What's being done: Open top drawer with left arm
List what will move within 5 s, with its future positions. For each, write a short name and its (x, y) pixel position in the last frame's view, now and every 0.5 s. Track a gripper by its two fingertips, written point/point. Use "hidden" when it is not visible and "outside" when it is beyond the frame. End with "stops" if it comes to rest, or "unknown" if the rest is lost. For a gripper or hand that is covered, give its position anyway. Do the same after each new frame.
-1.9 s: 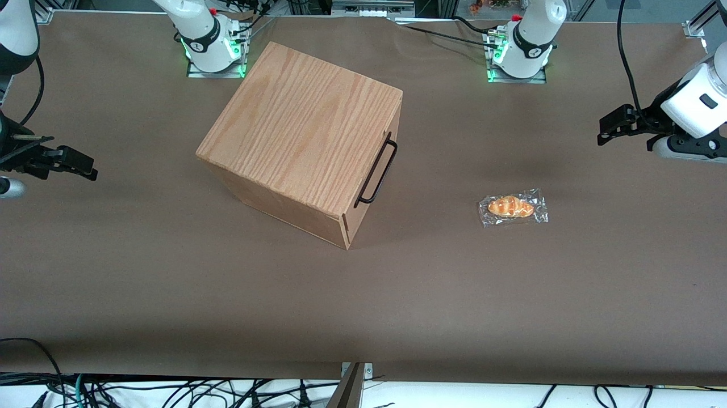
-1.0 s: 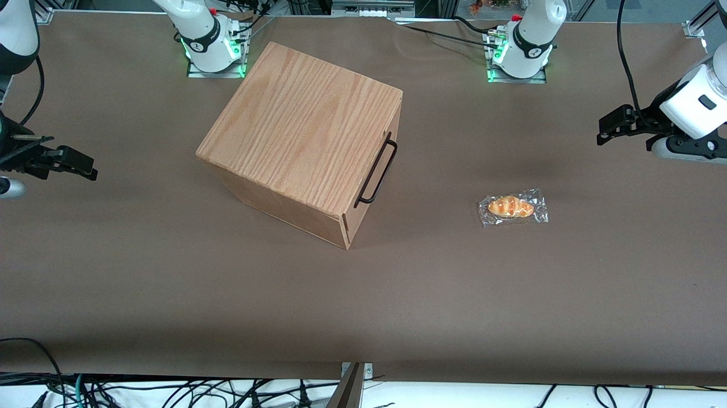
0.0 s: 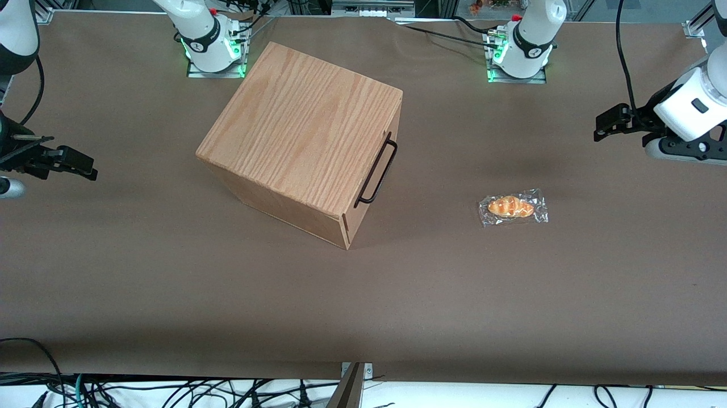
wooden top drawer with black handle: (319, 144) (319, 144) (319, 144) (319, 144) (319, 144) (319, 144) (319, 144) (325, 146) (334, 150) (348, 156) (361, 162)
right gripper: (595, 138)/(598, 122) (534, 139)/(532, 125) (466, 147)/(463, 135) (410, 157)/(409, 146) (388, 163)/(387, 153) (377, 167)/(376, 159) (376, 168)/(376, 162) (382, 172)/(382, 166) (392, 176)/(392, 172) (406, 182)/(406, 177) (420, 188)/(420, 183)

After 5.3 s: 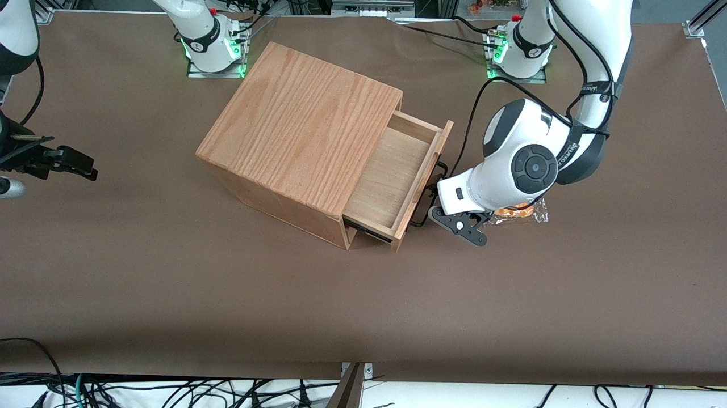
wooden top drawer with black handle: (370, 165) (376, 168) (382, 170) (383, 170) (390, 173) stops
right gripper: (429, 192)/(429, 187) (435, 194)/(435, 189) (441, 196)/(441, 192) (442, 196)/(442, 192) (460, 193)/(461, 182) (494, 183)/(498, 169) (551, 166)/(554, 150) (585, 150)/(585, 134) stops

